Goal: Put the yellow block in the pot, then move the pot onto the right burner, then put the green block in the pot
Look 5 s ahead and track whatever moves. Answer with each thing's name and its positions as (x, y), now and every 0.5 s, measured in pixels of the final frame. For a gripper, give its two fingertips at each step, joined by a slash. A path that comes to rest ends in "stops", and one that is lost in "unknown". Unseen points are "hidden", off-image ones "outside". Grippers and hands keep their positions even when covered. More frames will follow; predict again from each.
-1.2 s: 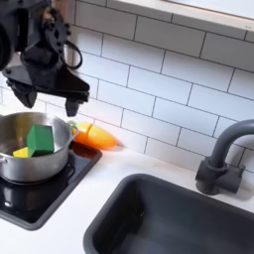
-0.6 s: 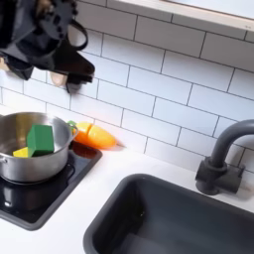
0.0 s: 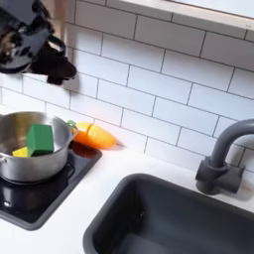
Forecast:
gripper: (14, 63)/(56, 73) outside/(40, 66) outside/(20, 43) outside/(17, 40) outside/(14, 31) outside outside outside outside outside outside

